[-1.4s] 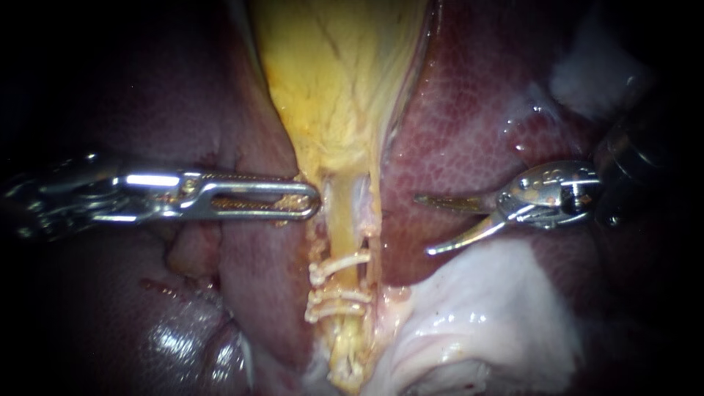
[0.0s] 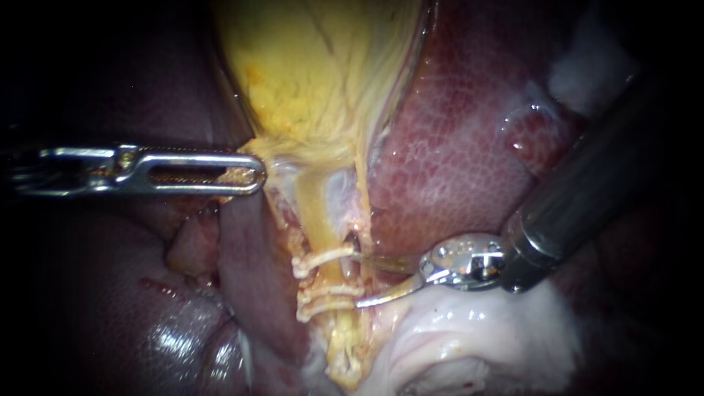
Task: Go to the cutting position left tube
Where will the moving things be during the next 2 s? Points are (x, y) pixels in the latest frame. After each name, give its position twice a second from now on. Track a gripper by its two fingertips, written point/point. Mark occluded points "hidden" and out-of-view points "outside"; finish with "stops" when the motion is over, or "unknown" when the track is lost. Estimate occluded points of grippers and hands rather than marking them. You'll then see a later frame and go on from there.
left gripper: (265, 176)/(262, 168) (266, 172)/(263, 165) (267, 169)/(264, 162) (280, 170)/(276, 163) (287, 171)/(283, 163)
right gripper: (357, 257)/(356, 305) (336, 263)/(333, 308) (314, 269)/(310, 312) (281, 264)/(284, 309) (268, 263)/(275, 308)

